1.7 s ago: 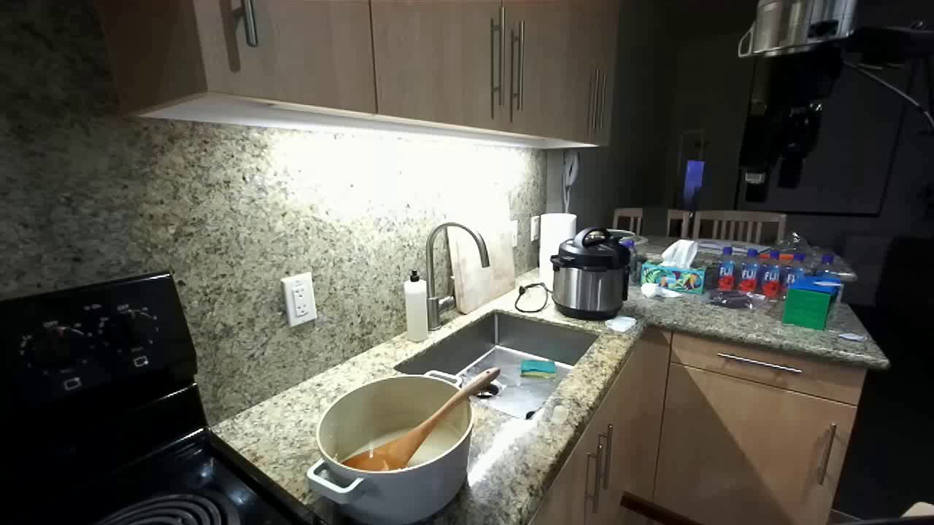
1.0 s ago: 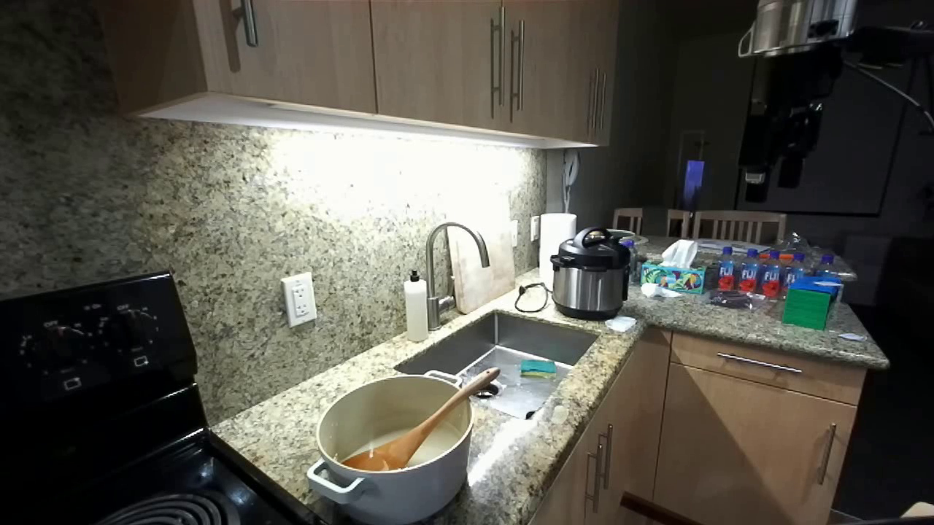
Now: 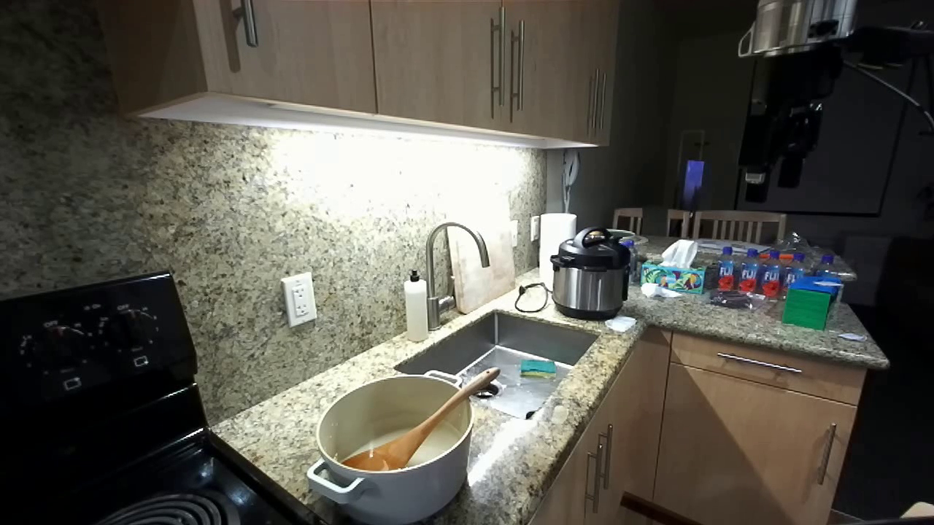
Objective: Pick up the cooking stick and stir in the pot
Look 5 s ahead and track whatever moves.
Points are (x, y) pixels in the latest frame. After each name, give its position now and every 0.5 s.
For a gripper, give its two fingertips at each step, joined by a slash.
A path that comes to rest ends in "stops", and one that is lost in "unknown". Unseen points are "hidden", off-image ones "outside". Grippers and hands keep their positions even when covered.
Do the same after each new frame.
gripper: (788, 188)/(757, 202) (780, 187)/(751, 202) (710, 201)/(699, 217) (631, 249)/(635, 269) (609, 264)/(616, 286) (577, 255)/(595, 274) (528, 269)/(555, 282) (493, 300)/(528, 316) (437, 350)/(479, 366) (455, 374)/(498, 386) (463, 375)/(502, 386)

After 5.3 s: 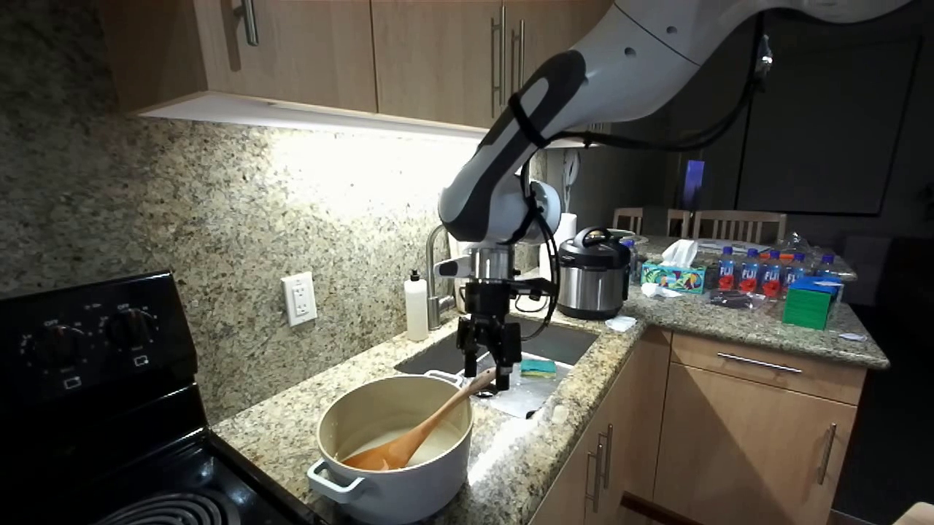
gripper: (473, 379)/(502, 391) (474, 361)/(493, 376) (471, 358)/(491, 374) (468, 375)/(487, 389) (473, 386)/(484, 395) (475, 389)/(480, 392) (475, 370)/(477, 371) (464, 363)/(471, 367) (457, 360)/(473, 368) (460, 362)/(484, 373) (461, 371)/(486, 382)

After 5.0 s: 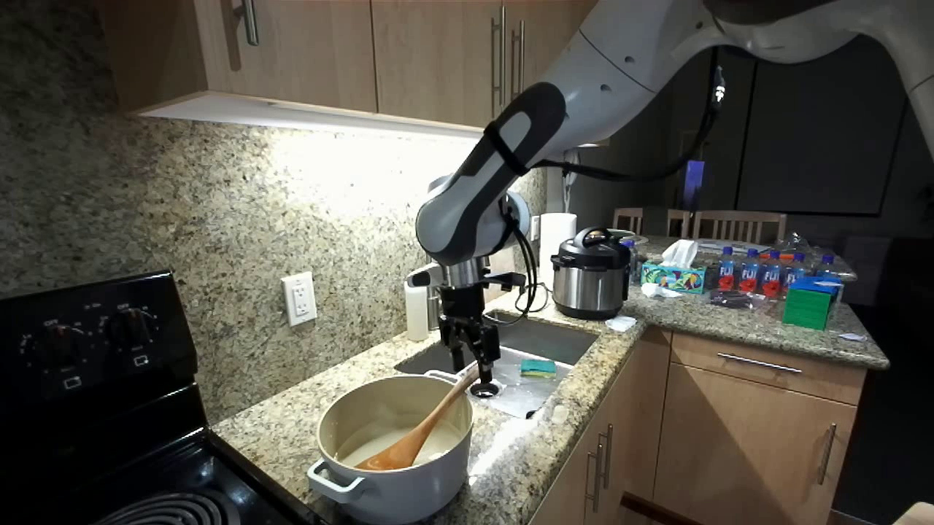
wooden spoon: (416, 432) (413, 433) (410, 429) (417, 417) (424, 405) (444, 377) (441, 392) (415, 416) (394, 423) (402, 421) (413, 420)
gripper: (461, 371)/(486, 382) (466, 381)/(477, 387) (465, 377)/(473, 381) (461, 358)/(469, 363) (476, 343)/(483, 348) (490, 314)/(495, 320) (484, 322)/(490, 328) (460, 338)/(468, 343) (438, 346)/(446, 349) (451, 340)/(458, 344) (463, 339)/(471, 344)

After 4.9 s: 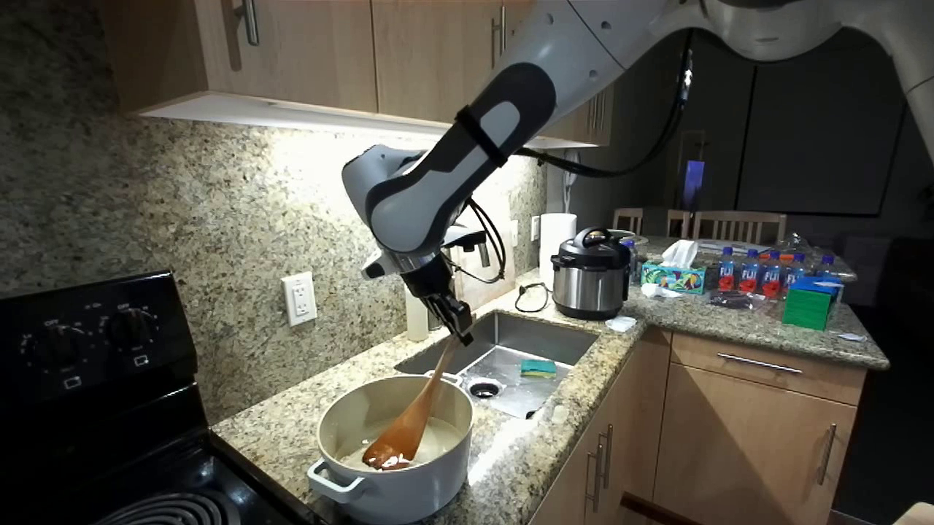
wooden spoon: (412, 419) (420, 429) (421, 431) (412, 428) (414, 428) (421, 431) (420, 433) (417, 427) (440, 417) (451, 416) (436, 423)
gripper: (461, 338)/(468, 342) (470, 350)/(478, 353) (455, 353)/(465, 355) (447, 349)/(457, 351) (458, 350)/(467, 352) (472, 364)/(481, 367) (460, 364)/(469, 367) (466, 354)/(474, 357) (484, 339)/(492, 342) (496, 331)/(505, 333) (466, 340)/(476, 342)

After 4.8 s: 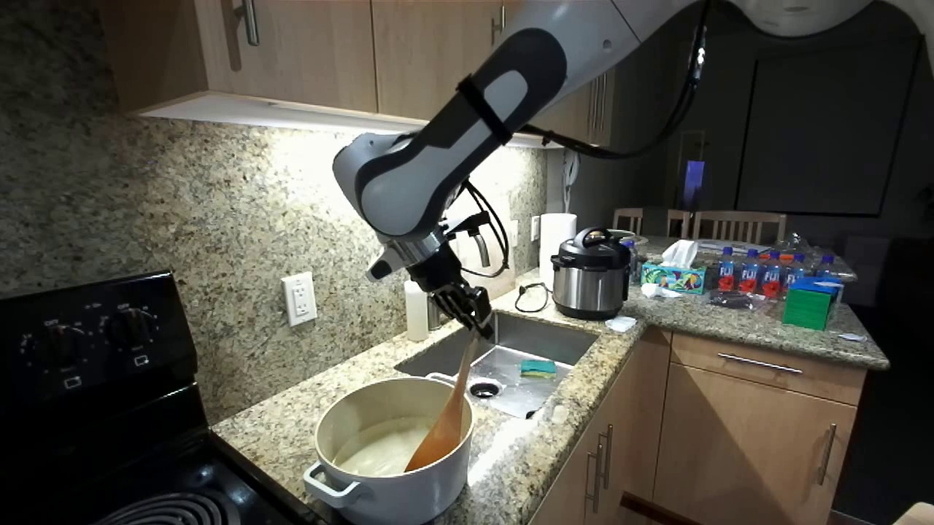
wooden spoon: (448, 417) (417, 431) (400, 428) (407, 420) (423, 418) (426, 427) (409, 433) (396, 428) (405, 420) (416, 417) (416, 425)
gripper: (480, 333)/(489, 335) (445, 348)/(455, 349) (430, 343)/(439, 345) (442, 331)/(450, 332) (457, 325)/(465, 326) (455, 334)/(464, 335) (435, 348)/(445, 348) (432, 337)/(440, 339) (448, 330)/(455, 332) (457, 327)/(464, 329) (460, 337)/(469, 338)

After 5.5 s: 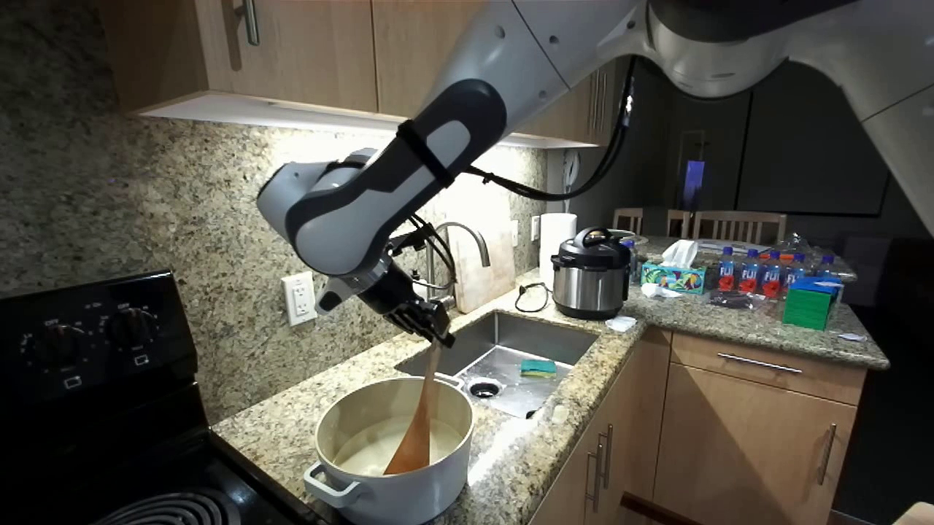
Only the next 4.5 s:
wooden spoon: (414, 433) (395, 419) (402, 399) (418, 393) (428, 413) (418, 413) (406, 410) (401, 405) (427, 395) (437, 411)
gripper: (442, 342)/(451, 343) (423, 324)/(432, 325) (429, 310)/(437, 312) (447, 306)/(455, 308) (451, 317)/(460, 318) (429, 333)/(440, 332) (420, 325)/(430, 325) (433, 313)/(442, 315) (459, 307)/(466, 310) (462, 320)/(471, 321)

